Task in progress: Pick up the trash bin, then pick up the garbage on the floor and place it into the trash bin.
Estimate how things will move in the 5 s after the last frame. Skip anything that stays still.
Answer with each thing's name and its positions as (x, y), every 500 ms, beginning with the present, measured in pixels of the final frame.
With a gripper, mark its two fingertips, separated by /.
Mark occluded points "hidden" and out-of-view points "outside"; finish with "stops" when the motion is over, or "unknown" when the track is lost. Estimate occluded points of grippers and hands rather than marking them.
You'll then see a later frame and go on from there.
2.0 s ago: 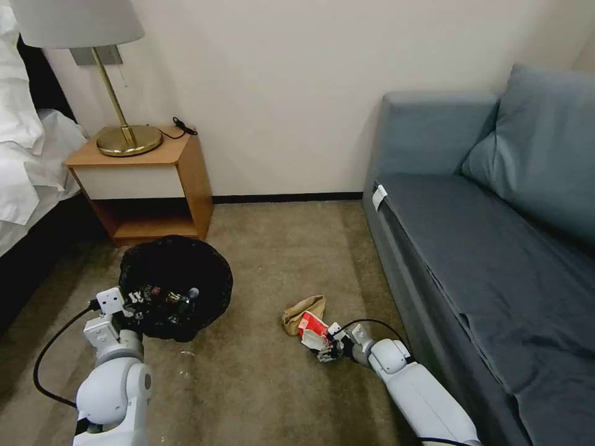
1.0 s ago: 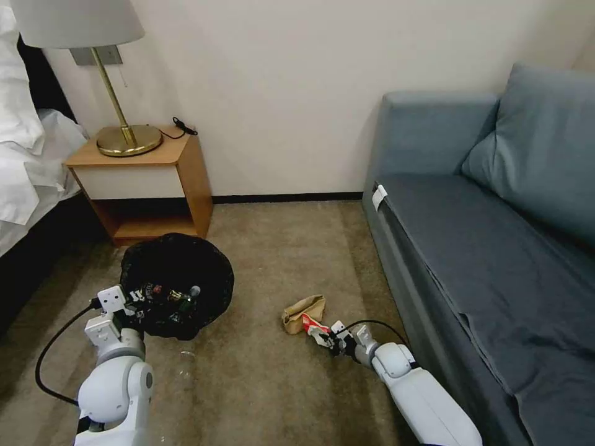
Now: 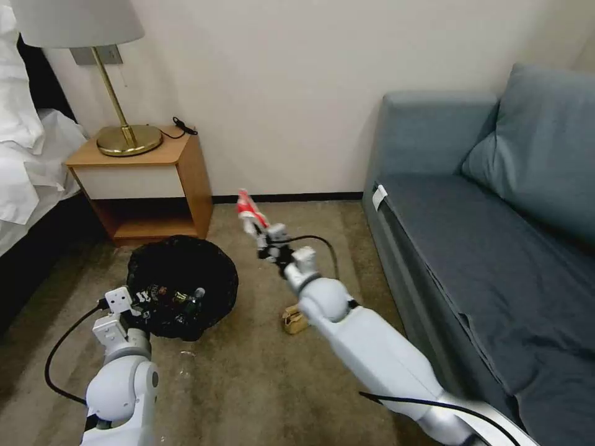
red and white wrapper: (252, 215) (202, 236) (189, 253) (194, 290) (197, 300) (197, 300) (195, 300) (194, 304) stops
crumpled brown paper bag: (303, 315) (303, 315) (303, 315) (303, 315) (303, 315) (303, 315) (303, 315) (303, 315) (304, 314) (304, 307) (304, 297)
robot's right gripper: (254, 225)/(254, 225) (199, 247)/(199, 248) (190, 268)/(190, 268) (197, 263)/(180, 275) (229, 228)/(194, 245) (277, 247)/(246, 255) (302, 293)/(273, 301) (309, 313)/(280, 319) (311, 312)/(283, 317) (309, 309)/(292, 313) (301, 309)/(299, 309)

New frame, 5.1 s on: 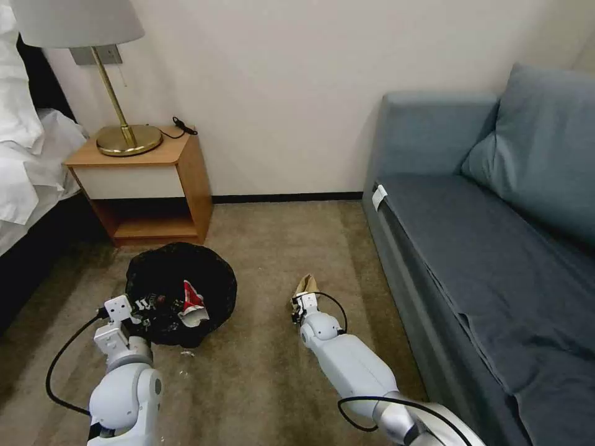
trash bin with black liner: (181, 295) (181, 295) (185, 293) (190, 290) (190, 290) (191, 289) (191, 287) (192, 288) (187, 285) (190, 280) (178, 280)
red and white wrapper: (193, 306) (194, 305) (198, 303) (202, 299) (202, 299) (202, 298) hidden (209, 292) (206, 291) (213, 283) (200, 279)
crumpled brown paper bag: (304, 295) (301, 290) (290, 253) (257, 222) (214, 223) (199, 248) (198, 271) (183, 297) (182, 301) (191, 296) (184, 294)
robot's left gripper: (134, 294)/(136, 294) (135, 295)/(136, 294) (140, 293)/(141, 292) (144, 290)/(146, 289) (144, 289)/(145, 288) (145, 288)/(146, 288) (147, 287)/(148, 286) (147, 287)/(148, 287) (142, 285)/(143, 285) (148, 283)/(149, 282) (143, 292)/(144, 291)
robot's right gripper: (300, 309)/(300, 309) (297, 305)/(297, 305) (287, 272)/(287, 272) (250, 245)/(250, 245) (210, 249)/(210, 249) (198, 274)/(198, 274) (197, 303)/(196, 304) (208, 281)/(186, 294) (280, 231)/(241, 242) (317, 234)/(280, 238) (313, 239)/(276, 245)

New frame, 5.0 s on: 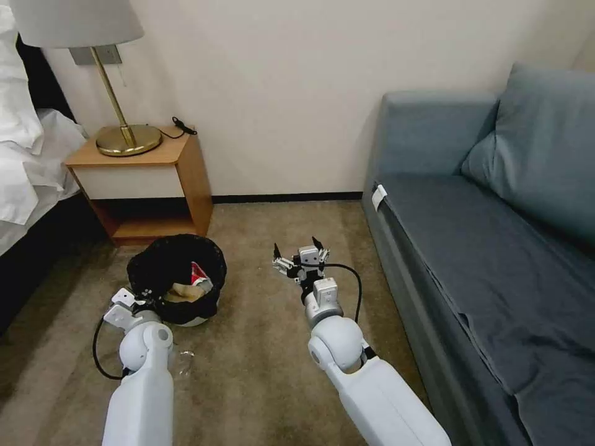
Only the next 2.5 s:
trash bin with black liner: (178, 280) (168, 281) stops
red and white wrapper: (200, 279) (188, 279) (181, 280) (181, 280) hidden hidden
robot's left gripper: (143, 292)/(144, 291) (140, 299)/(146, 291) (128, 304)/(148, 281) (118, 275)/(155, 258) (156, 251)/(195, 248) (165, 250)/(204, 247)
robot's right gripper: (313, 239)/(276, 245) (310, 244)/(273, 251) (302, 247)/(265, 255) (306, 245)/(269, 253) (349, 244)/(311, 246) (367, 242)/(329, 242)

